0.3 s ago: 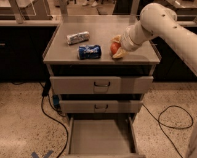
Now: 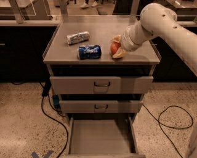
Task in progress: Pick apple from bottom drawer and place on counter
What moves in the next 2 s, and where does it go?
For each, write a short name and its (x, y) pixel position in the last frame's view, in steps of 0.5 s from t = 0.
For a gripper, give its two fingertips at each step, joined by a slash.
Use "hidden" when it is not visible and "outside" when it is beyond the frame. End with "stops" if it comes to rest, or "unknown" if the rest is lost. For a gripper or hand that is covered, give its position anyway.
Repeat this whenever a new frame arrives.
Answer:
robot gripper: (111, 41)/(113, 57) (111, 41)/(113, 59) (112, 33)/(120, 69) (113, 28)/(121, 66) (117, 17)/(124, 59)

